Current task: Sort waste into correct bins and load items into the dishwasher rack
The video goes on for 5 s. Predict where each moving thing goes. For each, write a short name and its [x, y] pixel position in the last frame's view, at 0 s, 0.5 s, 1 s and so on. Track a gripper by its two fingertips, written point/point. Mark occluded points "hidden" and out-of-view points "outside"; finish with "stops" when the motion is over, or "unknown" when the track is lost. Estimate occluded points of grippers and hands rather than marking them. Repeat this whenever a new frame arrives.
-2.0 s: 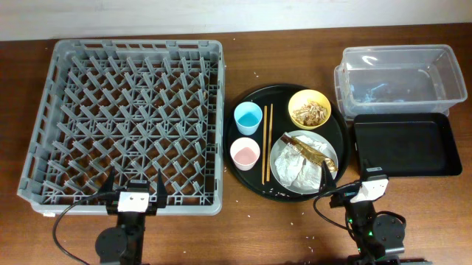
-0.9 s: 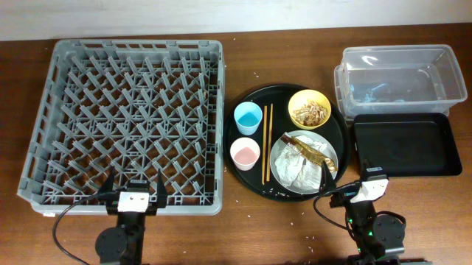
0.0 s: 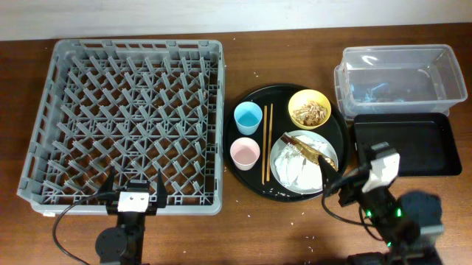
crumpled white napkin: [300, 163] [300, 163] [301, 164] [320, 120] [354, 86] [370, 83] stops
gold wrapper: [310, 152] [310, 154] [311, 159] [333, 124] [369, 92] [385, 86] [389, 86] [389, 85] hidden [389, 85] [389, 85]
yellow bowl: [309, 109] [309, 109] [309, 109] [309, 109] [309, 109] [309, 109] [309, 109] [318, 110] [358, 106] [383, 120] [407, 131]
food scraps: [310, 114] [310, 114] [310, 114] [310, 114] [310, 114] [310, 114] [310, 114] [319, 115] [362, 110] [388, 131] [399, 158]
robot's right gripper: [320, 156]/[358, 143] [290, 151]/[318, 145] [294, 157]/[317, 152] [305, 141]/[305, 141] [398, 52]/[400, 52] [332, 44]/[368, 47] [281, 108]/[293, 106] [290, 116]/[290, 116] [331, 97]/[331, 97] [375, 112]/[375, 112] [418, 123]/[418, 123]

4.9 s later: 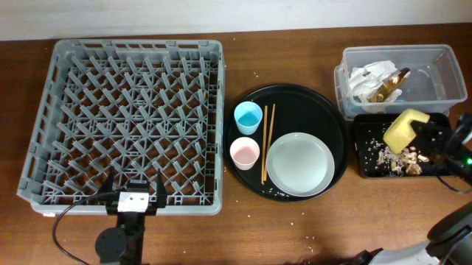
yellow bowl: [406, 131] [413, 130] [337, 87] [312, 105] [309, 108] [310, 107] [310, 107] [310, 107] [310, 107] hidden hidden
pink cup: [245, 153] [245, 153] [245, 153] [245, 153] [245, 153] [249, 148] [270, 123] [263, 114] [252, 109] [221, 108] [202, 108]
robot's left gripper: [115, 168]/[156, 170] [115, 168]/[156, 170] [115, 168]/[156, 170] [115, 168]/[156, 170] [115, 168]/[156, 170] [115, 168]/[156, 170] [115, 165]/[157, 164] [161, 101]/[186, 98] [197, 112]/[202, 95] [204, 119]/[203, 100] [205, 120]/[203, 103]
robot's right gripper: [413, 122]/[413, 123] [425, 120]/[425, 120] [332, 82]/[332, 82] [291, 111]/[292, 110] [257, 111]/[274, 110] [256, 155]/[257, 155] [290, 123]/[291, 123] [274, 112]/[274, 112] [261, 103]/[262, 103] [216, 109]/[216, 109] [200, 111]/[202, 111]

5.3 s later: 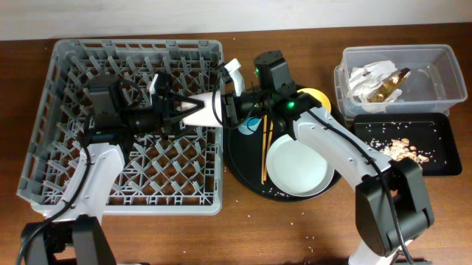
pink cup: [203, 110] [201, 100] [188, 103] [169, 150] [173, 158] [177, 165] [176, 169] stops
blue cup: [248, 118] [248, 118] [248, 118] [248, 118] [248, 118] [248, 118] [248, 113] [239, 93] [203, 88] [184, 93] [176, 111]
robot's left gripper: [205, 119]/[203, 106] [203, 103]/[202, 99] [182, 111]/[197, 100] [153, 156]/[177, 153] [158, 153]/[181, 151] [163, 153]/[191, 151] [173, 121]/[201, 118] [176, 114]/[201, 103] [193, 98]/[189, 89] [192, 97]/[189, 91] [164, 116]/[179, 109]
robot's right gripper: [197, 113]/[205, 109] [249, 83]/[255, 83] [279, 76]/[283, 78] [294, 104]/[319, 110] [284, 104]/[310, 108] [284, 103]/[308, 105] [255, 114]/[267, 116] [243, 83]/[243, 83] [214, 86]/[214, 86] [195, 89]/[197, 88] [234, 85]/[251, 90]

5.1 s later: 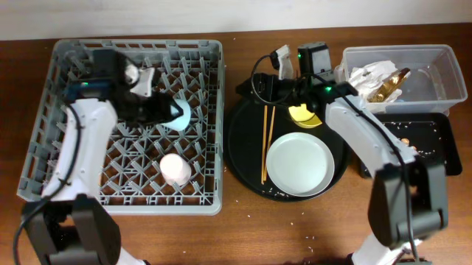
yellow bowl: [310, 107] [310, 107] [310, 107] [310, 107] [312, 112] [298, 89] [168, 48] [180, 55] [178, 54] [189, 59] [196, 79]
blue cup: [175, 114] [178, 126] [180, 129] stops
robot's left gripper: [162, 118]/[181, 114] [158, 120]/[187, 123] [206, 80]/[236, 83] [278, 99]/[300, 104] [291, 104]/[294, 105] [277, 80]/[277, 80] [160, 47]/[160, 47] [176, 54]/[176, 54] [174, 48]/[174, 48] [187, 53]/[187, 53] [240, 65]/[257, 78]
robot's right gripper: [239, 89]/[260, 92] [244, 88]/[268, 86] [327, 77]/[359, 85] [364, 102]/[399, 122] [358, 102]/[392, 123] stops

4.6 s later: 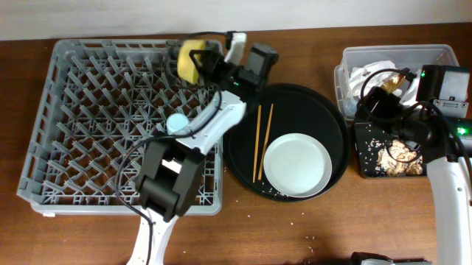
yellow bowl: [192, 61] [197, 84] stops
pale grey plate: [297, 165] [297, 165] [297, 165] [297, 165] [297, 165] [297, 165] [297, 165] [297, 165] [297, 165] [287, 132] [223, 47]
robot's left gripper: [190, 52]/[198, 56] [256, 74]/[277, 90] [267, 104]/[287, 121] [273, 124]/[287, 136] [264, 143]/[273, 154] [272, 144]/[275, 149] [272, 142]/[275, 146] [272, 134]/[281, 146] [276, 137]/[282, 146] [278, 137]/[278, 137] [190, 29]/[190, 29]

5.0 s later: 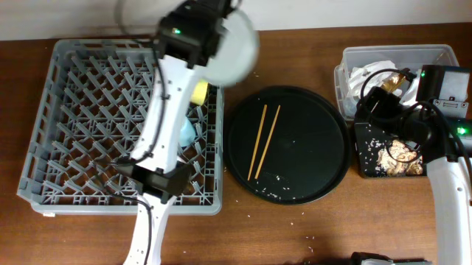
pale grey plate: [223, 47] [150, 38] [162, 53] hidden hidden hidden hidden hidden hidden hidden hidden
robot's left gripper: [190, 29]/[190, 29] [130, 25]/[130, 25] [146, 46]/[146, 46] [152, 56]/[152, 56] [151, 62]/[151, 62] [132, 65]/[132, 65] [146, 67]/[146, 67] [138, 82]/[150, 75] [150, 73]/[181, 64] [189, 74]/[226, 80] [185, 67]/[224, 74]
robot's right gripper: [359, 103]/[393, 123] [359, 103]/[393, 123] [359, 103]/[393, 123] [359, 103]/[393, 123] [359, 103]/[393, 123] [359, 103]/[393, 123] [359, 103]/[393, 123] [359, 103]/[393, 123] [359, 103]/[393, 123] [360, 98]/[394, 118] [329, 101]/[364, 112]

